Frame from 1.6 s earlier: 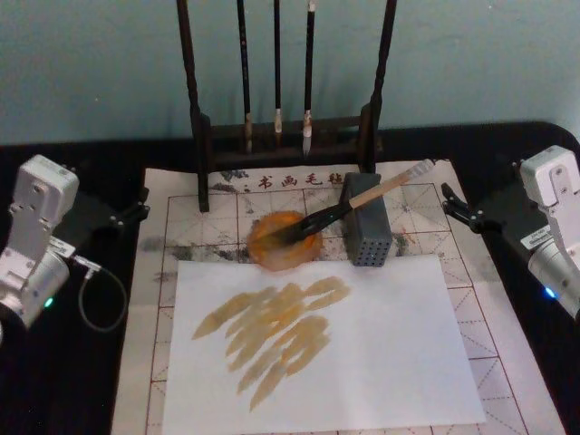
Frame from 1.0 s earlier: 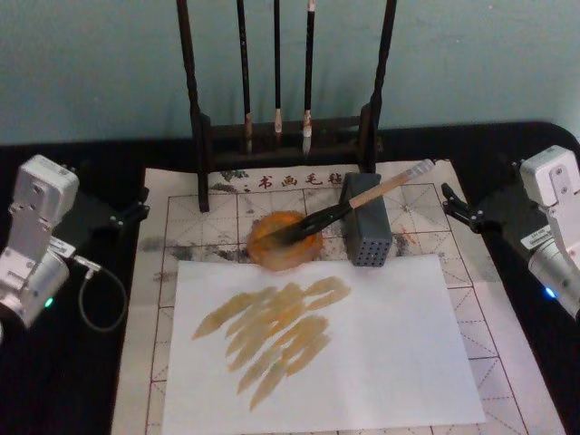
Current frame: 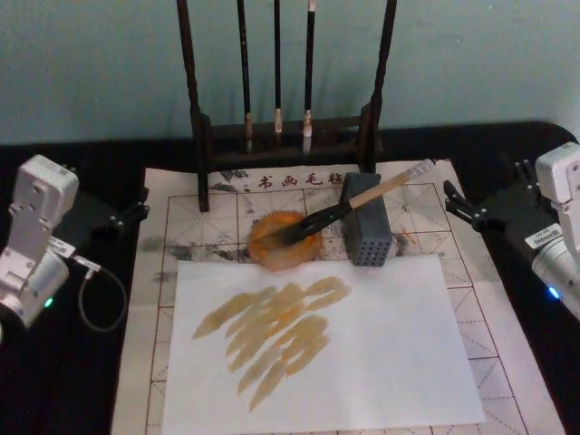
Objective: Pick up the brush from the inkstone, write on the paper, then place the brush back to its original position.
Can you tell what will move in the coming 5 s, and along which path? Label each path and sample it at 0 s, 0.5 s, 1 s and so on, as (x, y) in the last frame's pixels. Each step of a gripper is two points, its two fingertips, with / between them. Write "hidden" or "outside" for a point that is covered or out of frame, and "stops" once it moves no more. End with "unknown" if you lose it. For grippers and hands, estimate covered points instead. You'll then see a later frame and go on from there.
robot's right gripper: (448, 182)/(501, 155) (448, 186)/(500, 163) (421, 189)/(465, 176) (415, 177)/(450, 179) (404, 166)/(431, 175) (394, 161)/(415, 176) (389, 159)/(407, 176) stops

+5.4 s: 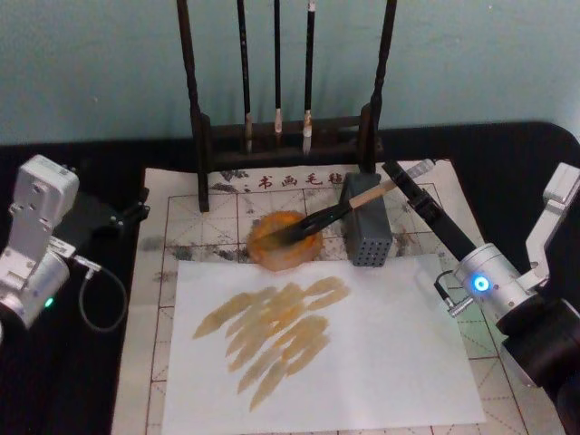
large calligraphy brush with wooden handle: (339, 208) (339, 208) (339, 208) (340, 206) (342, 198) (352, 199) (355, 221) (362, 240) (378, 239) (380, 237) (383, 237)
robot's right gripper: (391, 161)/(404, 174) (397, 167)/(401, 171) (398, 168)/(401, 171) (397, 168)/(401, 171) (401, 156)/(403, 160) (413, 154)/(415, 157) (415, 166)/(417, 168) (418, 181)/(421, 181) (427, 179)/(432, 178) (422, 180)/(427, 176) (420, 180)/(425, 176)

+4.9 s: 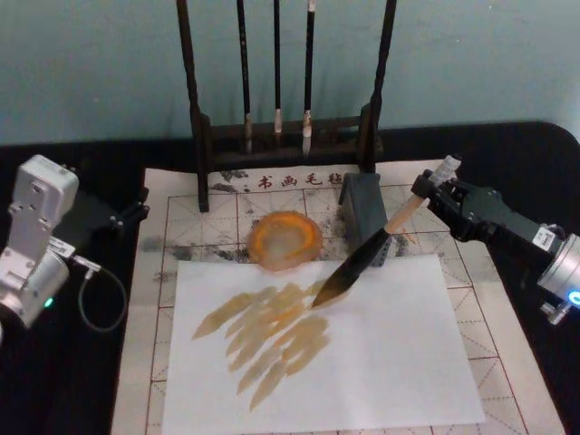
large calligraphy brush with wooden handle: (382, 237) (387, 241) (388, 248) (390, 249) (398, 246) (403, 239) (406, 227) (398, 215) (380, 192) (365, 185) (351, 188)
robot's right gripper: (420, 178)/(426, 174) (423, 186)/(429, 181) (418, 191)/(424, 186) (419, 195)/(424, 189) (429, 190)/(434, 184) (440, 186)/(446, 181) (450, 169)/(456, 165) (441, 159)/(447, 155) (430, 138)/(436, 136) (419, 133)/(424, 134) (402, 138)/(407, 139)

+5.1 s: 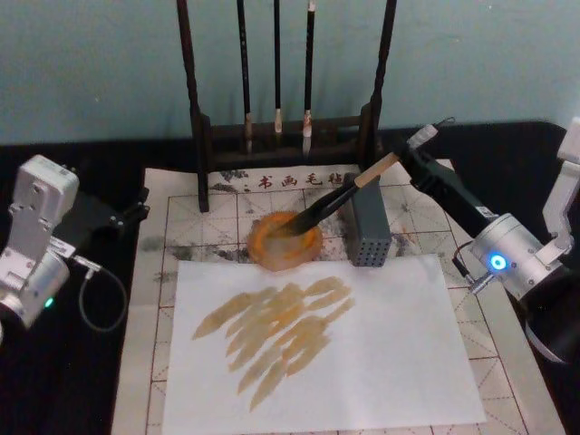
large calligraphy brush with wooden handle: (349, 188) (344, 195) (343, 199) (343, 203) stops
robot's right gripper: (399, 138)/(405, 140) (394, 146)/(399, 148) (394, 154)/(399, 157) (396, 162)/(400, 165) (398, 167)/(403, 170) (398, 167)/(402, 170) (395, 166)/(402, 171) (389, 161)/(407, 173) (387, 160)/(411, 175) (394, 167)/(419, 177) (407, 201)/(443, 195)

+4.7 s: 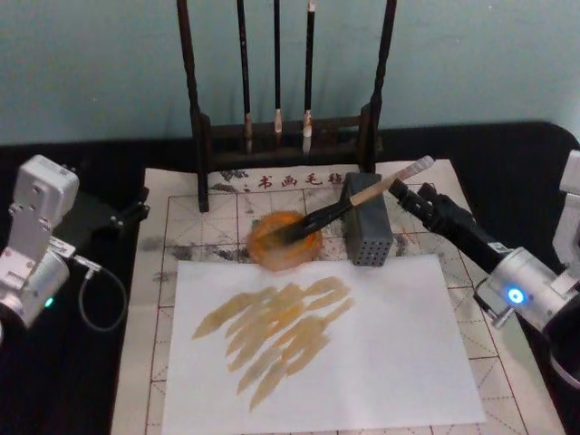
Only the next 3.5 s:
robot's right gripper: (397, 183)/(426, 185) (417, 203)/(458, 193) (421, 190)/(467, 182) stops

